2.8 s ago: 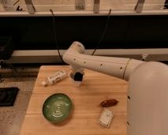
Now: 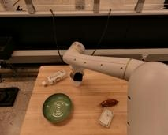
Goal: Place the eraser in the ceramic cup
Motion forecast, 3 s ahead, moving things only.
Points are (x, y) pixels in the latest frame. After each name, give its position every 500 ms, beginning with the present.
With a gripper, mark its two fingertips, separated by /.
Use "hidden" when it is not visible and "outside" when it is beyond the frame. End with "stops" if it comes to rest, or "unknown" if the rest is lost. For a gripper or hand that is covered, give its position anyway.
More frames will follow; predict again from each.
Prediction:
black eraser: (78, 77) (78, 77) (77, 73) (76, 72) (76, 71) (77, 72) (77, 73)
robot's right gripper: (84, 76)/(74, 76) (82, 76)/(76, 76) (78, 71)/(77, 71) (76, 69)/(75, 69) (77, 69)/(73, 69) (83, 69)/(69, 70) (85, 69)/(69, 71)

